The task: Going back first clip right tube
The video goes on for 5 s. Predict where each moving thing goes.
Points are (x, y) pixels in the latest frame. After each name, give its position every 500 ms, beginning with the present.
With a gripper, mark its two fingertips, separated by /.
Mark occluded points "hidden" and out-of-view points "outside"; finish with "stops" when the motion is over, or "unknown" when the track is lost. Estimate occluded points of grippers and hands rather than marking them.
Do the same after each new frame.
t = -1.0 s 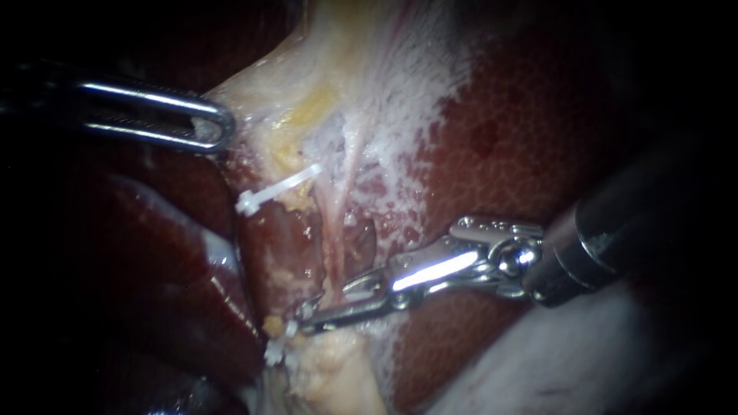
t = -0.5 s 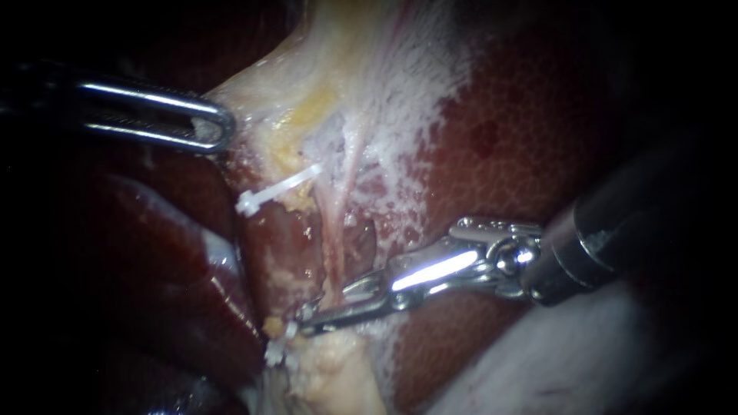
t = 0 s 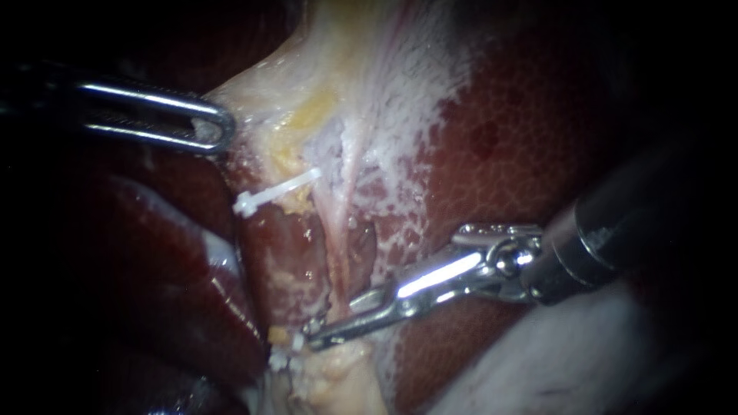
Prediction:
white surgical clip: (345, 319) (354, 303) (357, 300) (343, 311) (343, 304) (346, 302) (348, 305) (348, 305) (349, 305) (353, 305) (361, 305)
left gripper: (234, 131)/(229, 138) (233, 130)/(228, 137) (233, 130)/(228, 137) (233, 131)/(228, 138) (233, 131)/(228, 138) (233, 132)/(228, 139) (232, 133)/(227, 140) (232, 134)/(227, 141) (232, 135)/(228, 142) (238, 143)/(233, 149) (267, 163)/(261, 169)
right gripper: (307, 326)/(309, 344) (318, 300)/(314, 341) (322, 294)/(316, 345) (311, 301)/(311, 359) (320, 290)/(316, 353) (324, 285)/(320, 349) (351, 270)/(352, 329) (387, 258)/(396, 319) (432, 237)/(444, 308) (452, 217)/(464, 292) (451, 218)/(461, 295)

